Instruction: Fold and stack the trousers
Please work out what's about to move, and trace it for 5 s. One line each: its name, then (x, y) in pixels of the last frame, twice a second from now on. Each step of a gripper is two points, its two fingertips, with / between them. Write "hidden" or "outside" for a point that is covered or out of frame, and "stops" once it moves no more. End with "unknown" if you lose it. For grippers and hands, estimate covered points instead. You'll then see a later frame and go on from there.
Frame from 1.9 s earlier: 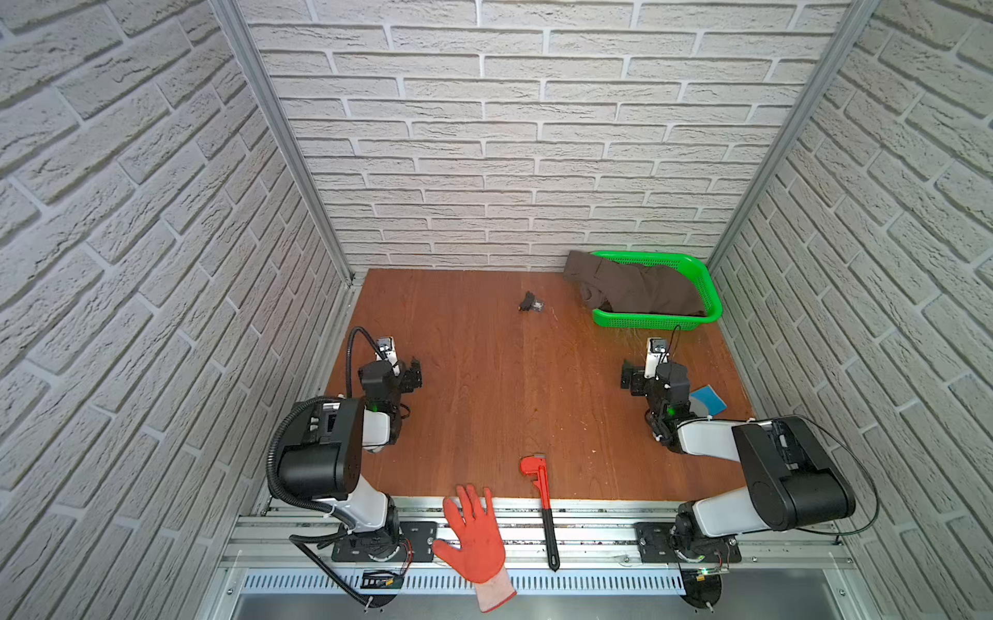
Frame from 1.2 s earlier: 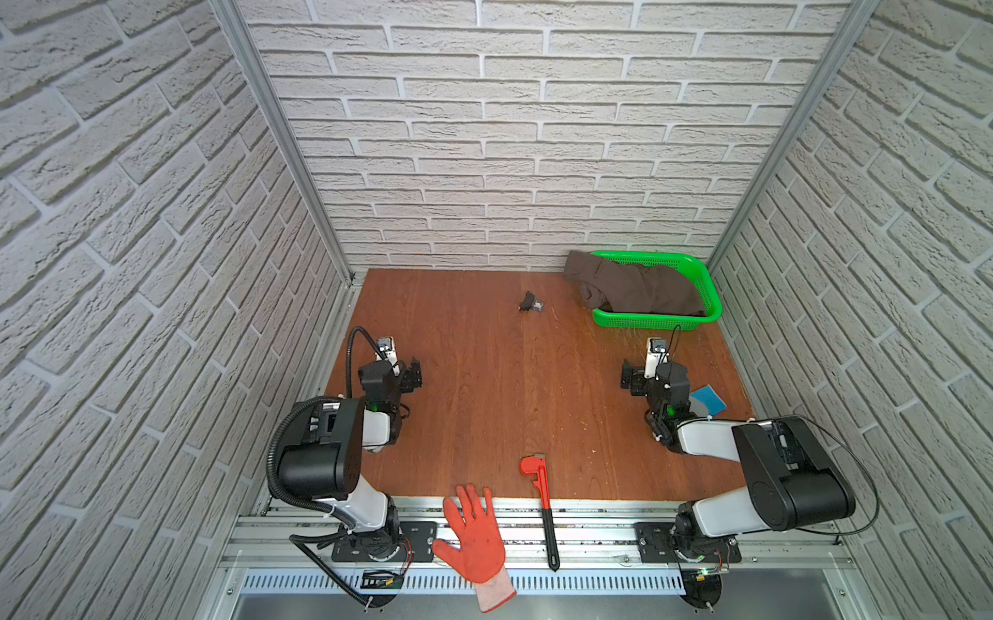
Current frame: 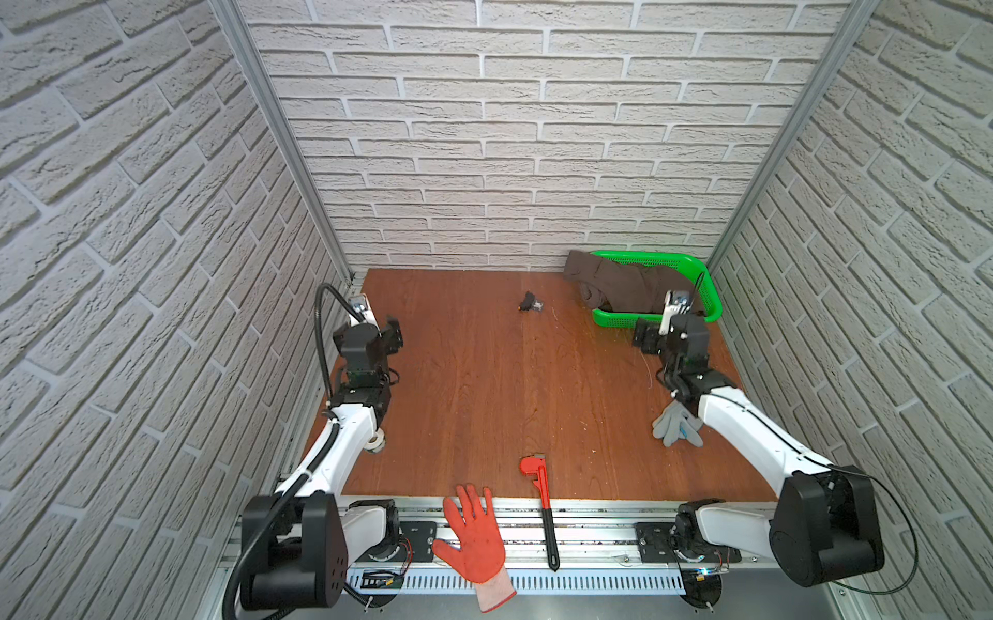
brown trousers: (633, 285) (633, 285) (633, 285) (634, 285) (623, 270) (588, 230) (554, 189) (553, 216) (552, 243) (538, 304) (524, 365)
robot's left gripper: (349, 325)/(385, 315) (398, 338)/(436, 327) (418, 348)/(455, 338) (417, 351)/(454, 341) (406, 351)/(445, 339) (397, 361)/(437, 347) (399, 368)/(436, 353) (399, 362)/(434, 348) (399, 368)/(433, 354) (390, 373)/(424, 358) (387, 384)/(422, 368)
robot's right gripper: (639, 319)/(676, 323) (613, 289)/(647, 300) (587, 287)/(616, 301) (594, 282)/(602, 288) (617, 228)/(619, 230) (614, 144)/(616, 145) (548, 133)/(549, 134) (633, 48)/(630, 49) (585, 65)/(582, 66) (457, 169)/(457, 171) (529, 267)/(531, 268)

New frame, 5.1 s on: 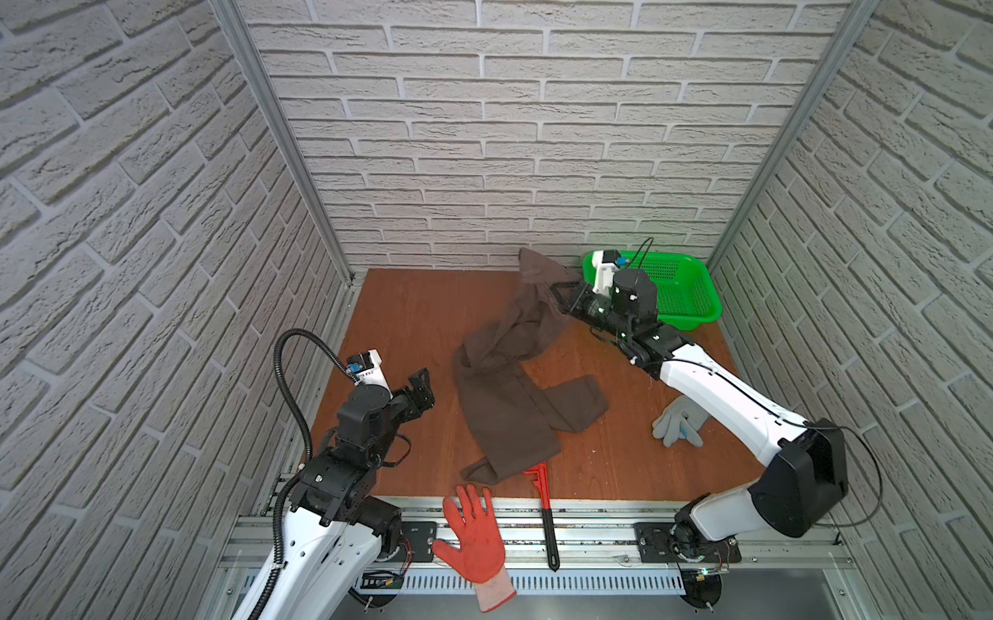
brown trousers: (521, 377) (545, 391) (556, 394) (566, 395) (569, 395) (569, 395) (569, 395) (569, 395) (567, 393) (559, 392) (556, 392)
robot's left gripper: (389, 385)/(423, 369) (408, 402)/(443, 388) (425, 417)/(464, 409) (461, 430)/(502, 432) (508, 436)/(548, 446) (545, 435)/(583, 443) (531, 440)/(568, 447) (534, 437)/(534, 437) (476, 384)/(477, 384) (434, 380)/(434, 380) (434, 382)/(434, 382)
robot's right gripper: (552, 287)/(554, 289) (627, 349)/(652, 359) (651, 366)/(678, 379) (657, 397)/(682, 413) (673, 415)/(696, 435) (664, 416)/(687, 434) (660, 419)/(684, 436) (657, 414)/(683, 430) (652, 411)/(681, 432) (645, 415)/(668, 440) (643, 418)/(661, 445)

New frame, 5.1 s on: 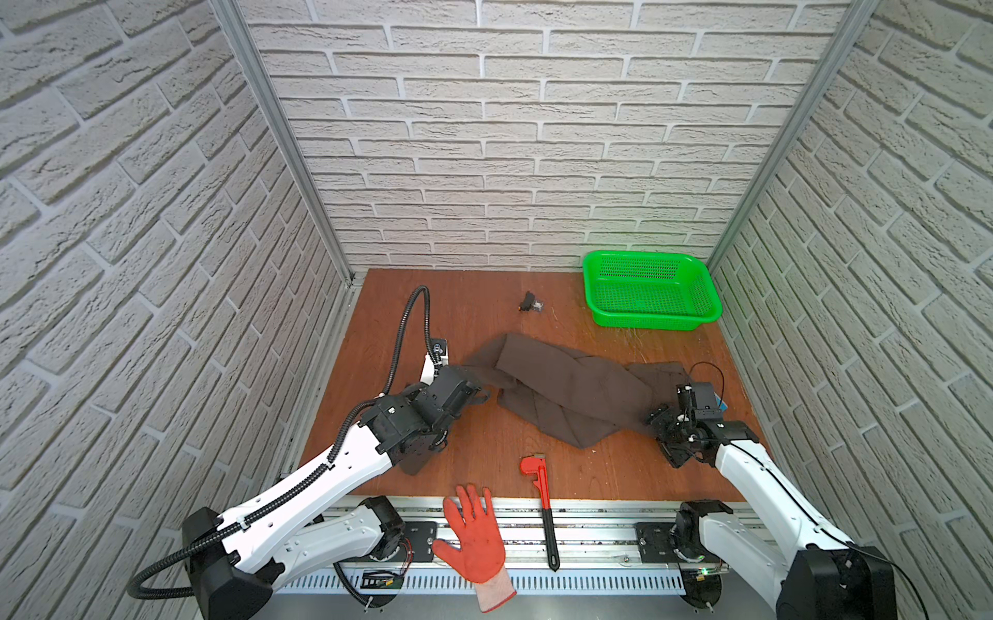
brown trousers: (555, 392) (554, 392) (549, 388) (551, 397) (553, 399) (586, 401) (572, 396) (566, 388) stops
robot's left gripper: (435, 382)/(435, 382) (431, 385)/(432, 385) (389, 362)/(390, 362) (304, 366)/(304, 366) (236, 371)/(237, 371) (350, 344)/(351, 344) (360, 344)/(361, 344) (372, 329)/(372, 329) (373, 320)/(379, 320) (346, 313)/(372, 310) (339, 330)/(369, 323)
robot's right gripper: (643, 421)/(661, 448) (649, 421)/(652, 427) (671, 380)/(672, 381) (733, 356)/(734, 358) (790, 355)/(791, 357) (702, 356)/(703, 357) (691, 352)/(692, 353) (680, 340)/(681, 341) (673, 333)/(674, 334) (684, 310)/(697, 325) (659, 345)/(674, 359)

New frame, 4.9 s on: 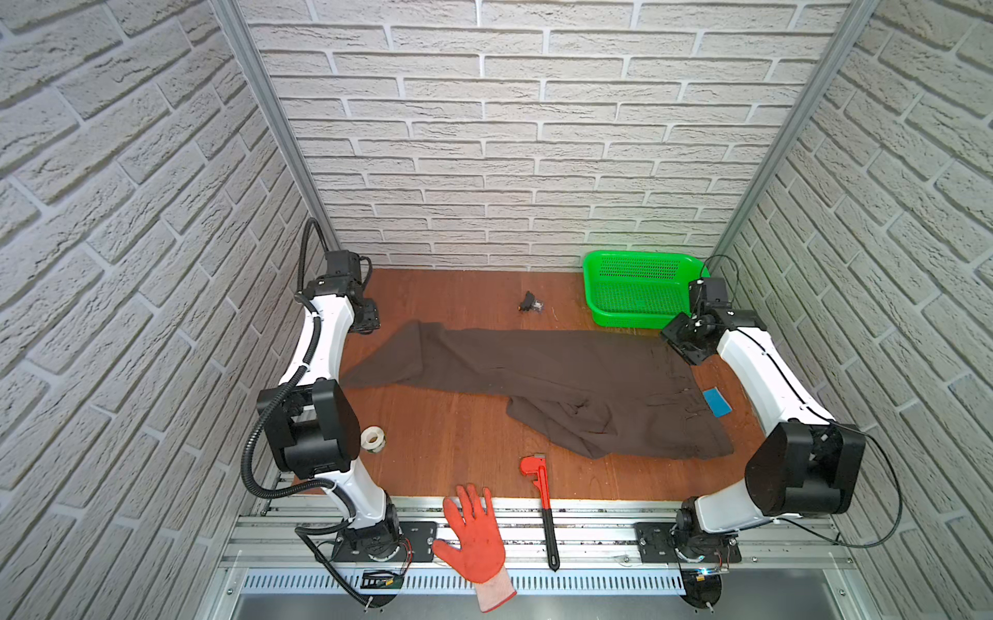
robot's left gripper: (336, 327)/(366, 321) (386, 360)/(413, 355) (400, 372)/(421, 368) (402, 366)/(403, 365) (345, 315)/(346, 315) (343, 324)/(368, 318) (458, 399)/(484, 397) (501, 420)/(527, 416) (525, 409)/(526, 409) (505, 368)/(506, 368) (474, 364)/(479, 364)
robot's right gripper: (666, 336)/(681, 351) (647, 354)/(662, 367) (643, 356)/(656, 366) (643, 356)/(656, 366) (645, 354)/(659, 364) (650, 347)/(667, 358) (643, 388)/(662, 398) (651, 415)/(671, 425) (650, 415)/(669, 425) (668, 423)/(670, 423) (670, 420)/(670, 420)

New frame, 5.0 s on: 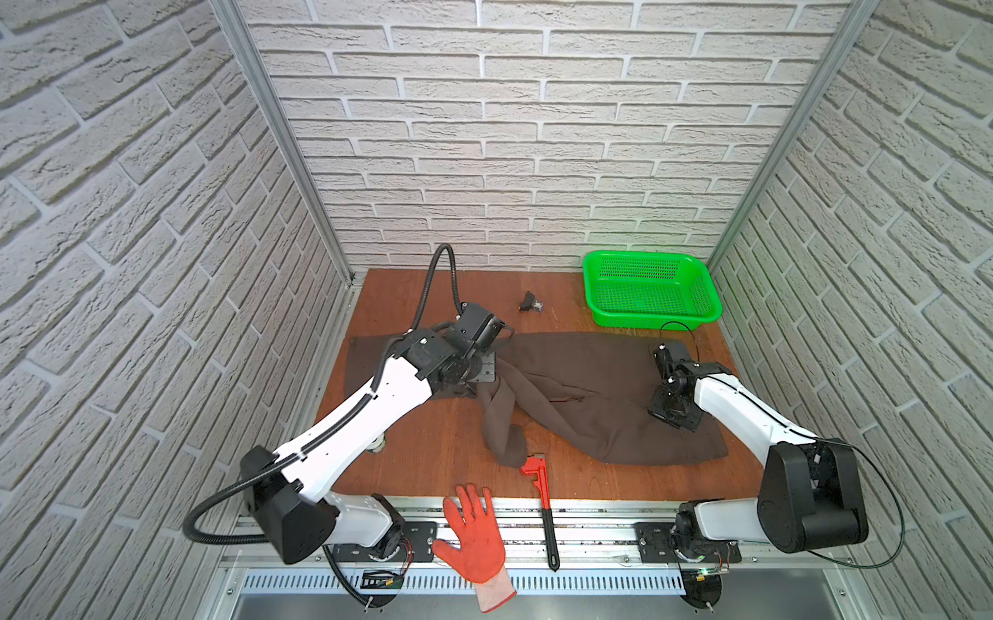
brown trousers: (554, 392) (553, 393) (552, 394) (561, 391) (551, 393) (547, 394) (546, 394) (546, 394) (543, 391) (526, 375) (529, 378)
robot's left gripper: (474, 364)/(479, 364) (449, 385)/(484, 381) (455, 451)/(485, 444) (416, 392)/(418, 391) (348, 396)/(349, 396) (356, 401)/(359, 400) (361, 398)/(363, 397) (363, 391)/(365, 390) (355, 391)/(357, 390) (354, 364)/(356, 363) (354, 404)/(358, 401)
robot's right gripper: (670, 420)/(670, 420) (672, 416)/(672, 416) (672, 417)/(672, 417) (670, 424)/(670, 424) (672, 427)/(673, 427) (678, 414)/(696, 426) (670, 447)/(690, 466) (660, 453)/(677, 471) (661, 446)/(662, 447) (689, 377)/(691, 378) (712, 423)/(713, 424)

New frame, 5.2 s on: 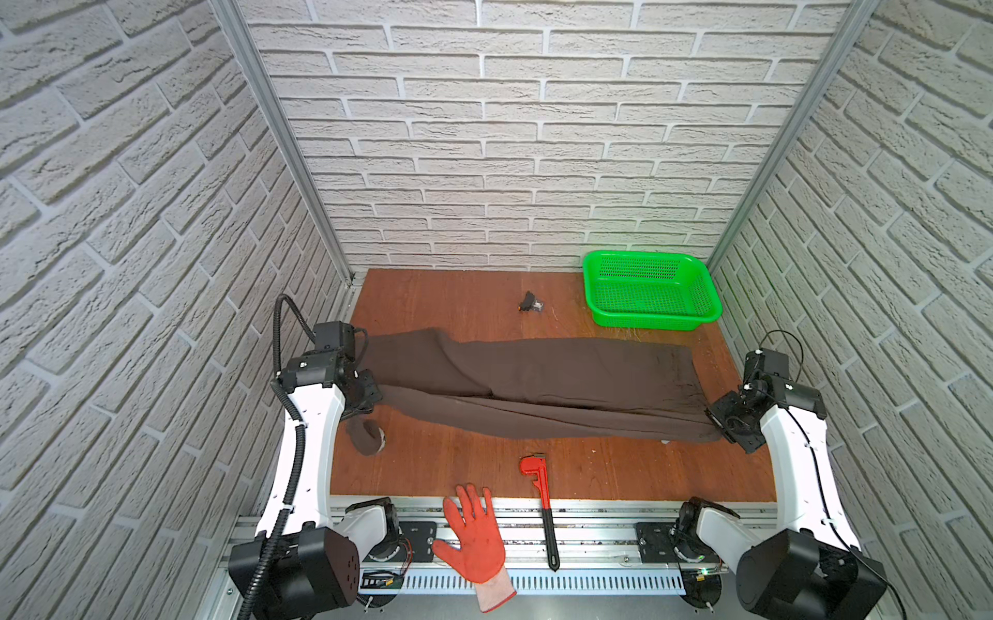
brown trousers: (535, 384) (537, 392) (537, 392) (537, 392) (519, 371) (521, 384) (526, 397) stops
robot's left gripper: (354, 407)/(361, 403) (339, 418)/(362, 399) (366, 440)/(386, 408) (379, 424)/(379, 424) (342, 331)/(342, 330) (353, 440)/(355, 427) (328, 446)/(333, 415) (337, 453)/(342, 423) (319, 428)/(327, 398) (347, 446)/(356, 418) (350, 434)/(350, 433)
robot's right gripper: (723, 430)/(724, 432) (730, 437)/(731, 439) (713, 436)/(714, 438) (708, 432)/(709, 434) (730, 369)/(730, 371) (713, 431)/(714, 432) stops

